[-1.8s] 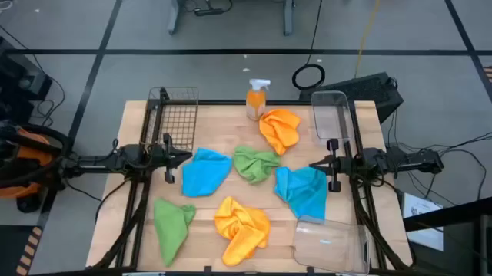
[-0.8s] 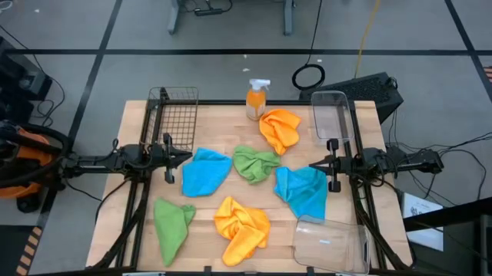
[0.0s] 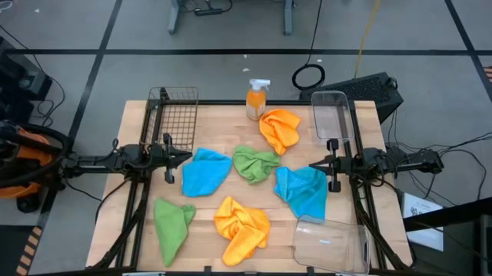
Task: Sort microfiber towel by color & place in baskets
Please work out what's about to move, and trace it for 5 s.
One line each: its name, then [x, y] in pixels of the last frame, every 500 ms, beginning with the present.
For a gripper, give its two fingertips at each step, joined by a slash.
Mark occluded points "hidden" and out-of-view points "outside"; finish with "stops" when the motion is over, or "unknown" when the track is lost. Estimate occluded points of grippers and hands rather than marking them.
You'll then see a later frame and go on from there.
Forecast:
robot's left gripper: [192, 154]/[193, 156] [192, 154]/[193, 156] [192, 154]/[193, 156] [192, 154]/[193, 156] [193, 155]/[193, 157] [192, 151]/[192, 153] [191, 148]/[192, 150] [189, 146]/[190, 148] [177, 139]/[177, 141] [195, 145]/[195, 150] [210, 164]/[209, 169]
robot's right gripper: [309, 165]/[309, 165] [309, 165]/[309, 165] [309, 165]/[309, 165] [309, 165]/[309, 165] [311, 161]/[311, 161] [307, 145]/[307, 145] [300, 141]/[300, 141] [282, 149]/[282, 149] [273, 157]/[273, 157] [278, 164]/[278, 164] [286, 177]/[286, 177]

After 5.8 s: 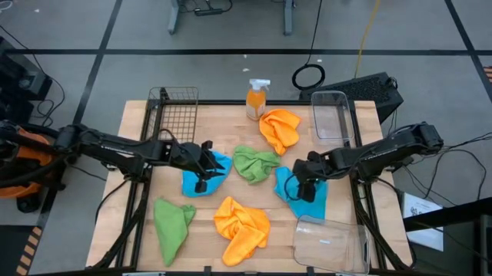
blue microfiber towel: [304, 191] [304, 191] [301, 190] [283, 180] [266, 163] [262, 160] [256, 166] [254, 168] [253, 166] [252, 162] [249, 158]
robot's left gripper: [225, 169]/[224, 174] [228, 170]/[228, 175] [229, 173]/[228, 179] [236, 171]/[235, 176] [240, 152]/[240, 165] [248, 155]/[247, 177] [248, 149]/[252, 173] [250, 150]/[253, 173] [251, 163]/[251, 166] [245, 157]/[245, 158] [238, 147]/[238, 148]
robot's right gripper: [297, 187]/[300, 176] [298, 190]/[301, 179] [294, 184]/[294, 183] [282, 173]/[282, 172] [270, 158]/[270, 158] [263, 153]/[264, 152] [255, 161]/[255, 160] [253, 164]/[252, 163] [252, 162]/[252, 158] [254, 165]/[256, 152] [257, 179]/[260, 160]

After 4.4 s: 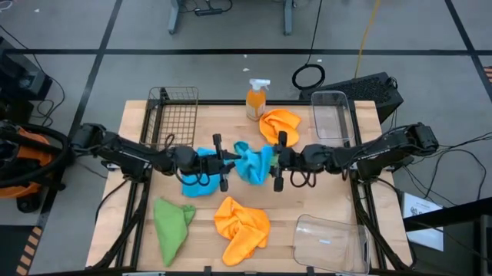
blue microfiber towel: [253, 163] [249, 157] [247, 162] [246, 159] [243, 160] [246, 162] [280, 131] [312, 107] [324, 111] [328, 112] [329, 117]
robot's left gripper: [247, 159]/[247, 159] [238, 148]/[238, 149] [240, 156]/[240, 157] [243, 158]/[243, 159] [243, 158]/[243, 161] [240, 153]/[241, 170] [233, 150]/[236, 167] stops
robot's right gripper: [253, 163]/[254, 153] [256, 176]/[259, 157] [256, 173]/[260, 156] [242, 167]/[247, 149] [239, 158]/[240, 155] [243, 156]/[243, 156] [276, 131]/[276, 130] [313, 98]/[314, 98] [321, 102]/[321, 102] [335, 100]/[336, 100] [329, 108]/[329, 108]

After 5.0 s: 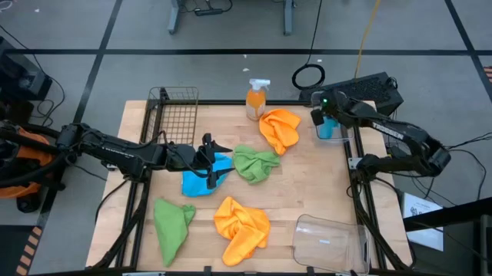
blue microfiber towel: [204, 172] [204, 172] [204, 172] [204, 172] [205, 172] [206, 172] [210, 172] [217, 172] [224, 171] [227, 173] [229, 175]
robot's left gripper: [233, 151]/[235, 168] [233, 152]/[235, 169] [232, 152]/[234, 170] [224, 157]/[226, 173] [217, 164]/[218, 179] [221, 159]/[222, 173] [223, 164]/[224, 169] [229, 161]/[229, 161] [233, 161]/[233, 161] [233, 168]/[233, 169] [234, 171]/[233, 172]
robot's right gripper: [329, 108]/[329, 108] [325, 114]/[329, 113] [323, 112]/[333, 110] [310, 118]/[318, 114] [285, 148]/[289, 139] [271, 175]/[273, 165] [267, 183]/[269, 173] [264, 180]/[267, 170] [242, 177]/[247, 164] [234, 174]/[243, 157] [229, 176]/[233, 163]

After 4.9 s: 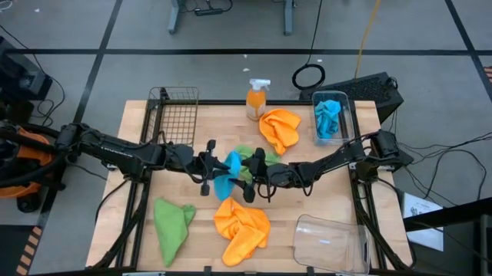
blue microfiber towel: [227, 176] [236, 171] [246, 166] [277, 136] [310, 110] [331, 102] [331, 108] [332, 113] [331, 115] stops
robot's left gripper: [233, 171]/[233, 172] [234, 171]/[233, 172] [232, 161]/[232, 174] [230, 154]/[231, 168] stops
robot's right gripper: [229, 177]/[234, 162] [230, 171]/[230, 171] [245, 162]/[245, 162] [279, 133]/[279, 133] [314, 105]/[314, 105] [333, 103]/[333, 102] [336, 112]/[336, 112] [333, 119]/[334, 119] [329, 122]/[338, 119] [325, 117]/[329, 115] [329, 116]/[329, 116]

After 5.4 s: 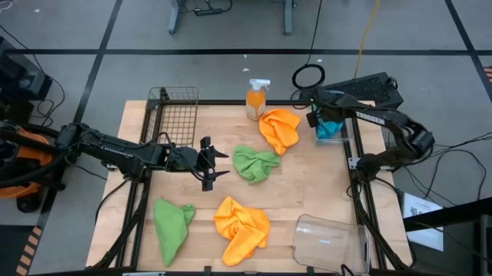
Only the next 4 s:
green microfiber towel: [171, 227] [171, 227] [171, 227] [171, 227] [171, 227] [171, 227] [172, 228] [184, 218] [201, 188]
robot's left gripper: [229, 157]/[230, 171] [229, 157]/[230, 171] [234, 158]/[235, 172] [222, 174]/[222, 188] [186, 202]/[184, 215] [181, 209]/[180, 222] [181, 207]/[179, 223] [188, 212]/[187, 217] [207, 179]/[207, 180]
robot's right gripper: [327, 114]/[328, 113] [321, 116]/[325, 114] [288, 142]/[290, 140] [271, 169]/[272, 165] [265, 177]/[266, 173] [262, 177]/[263, 173] [261, 180]/[262, 176] [261, 180]/[262, 176] [252, 187]/[252, 183]

